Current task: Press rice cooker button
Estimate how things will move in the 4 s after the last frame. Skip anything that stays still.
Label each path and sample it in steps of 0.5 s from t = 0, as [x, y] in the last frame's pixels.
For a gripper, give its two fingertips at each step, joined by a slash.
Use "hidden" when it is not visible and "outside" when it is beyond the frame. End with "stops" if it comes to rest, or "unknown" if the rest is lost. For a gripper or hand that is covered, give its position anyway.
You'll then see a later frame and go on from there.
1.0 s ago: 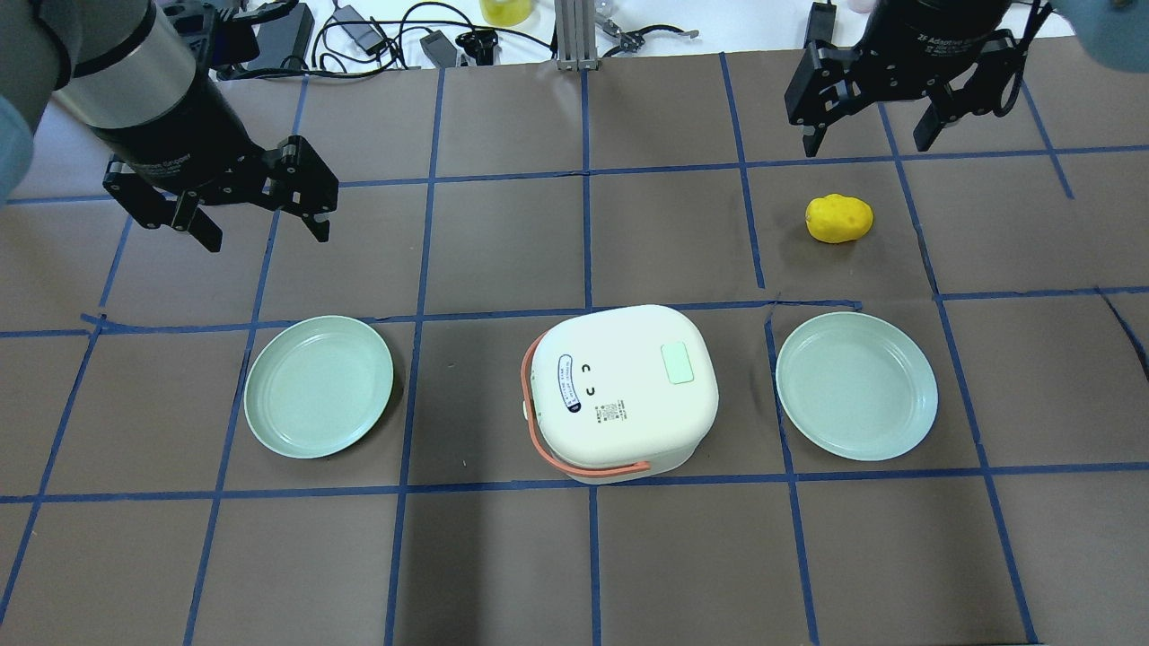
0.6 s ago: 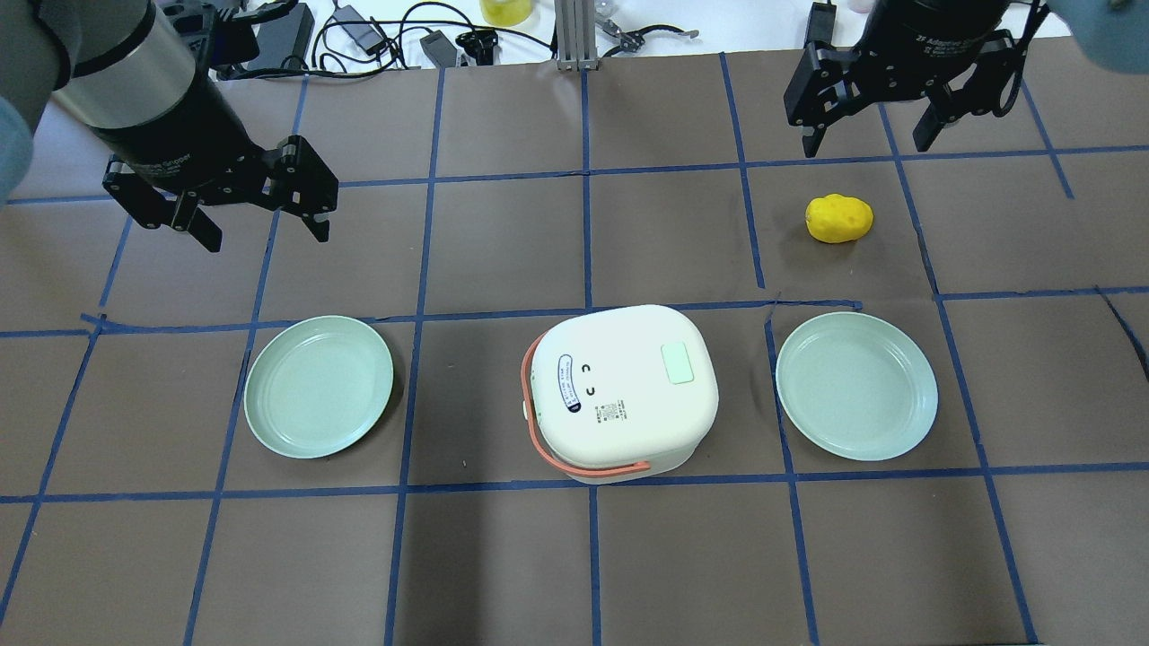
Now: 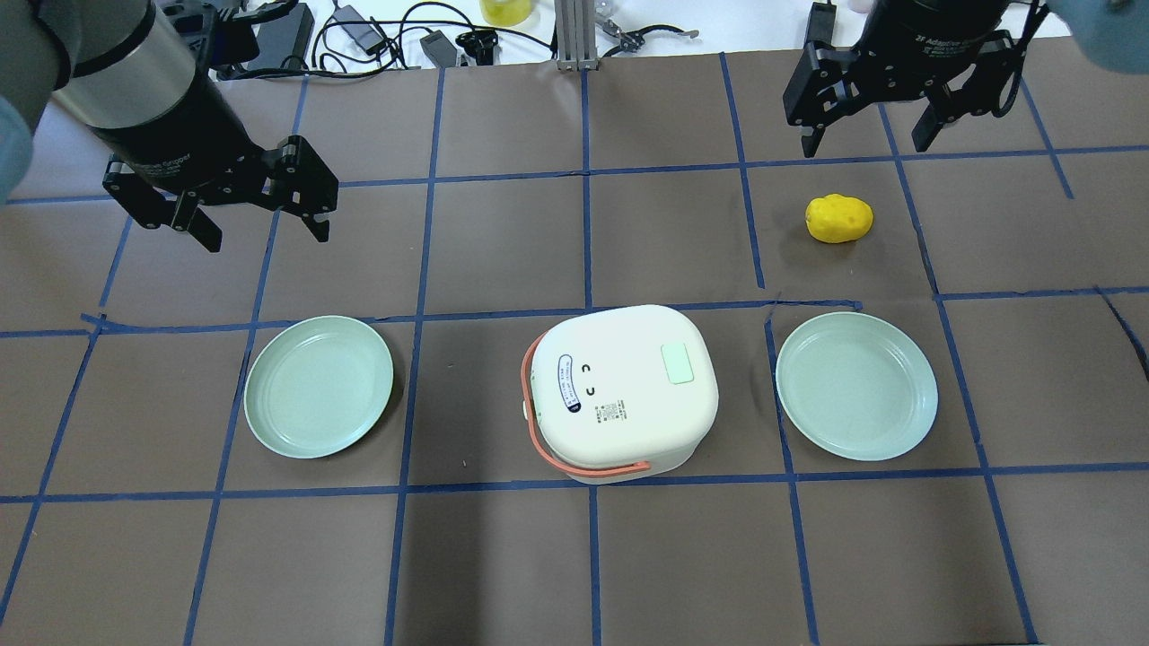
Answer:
white rice cooker lid: [623, 386] [623, 386] [623, 386] [623, 386] [623, 386] [622, 387] [620, 383] [594, 367] [551, 362]
robot's right gripper: [811, 148]/[914, 143] [800, 159]/[897, 154] [744, 257]/[759, 257] [704, 319]/[704, 319] [691, 345]/[691, 345] [684, 363]/[684, 363] [667, 348]/[697, 344] [671, 253]/[757, 246] [760, 145]/[857, 141]

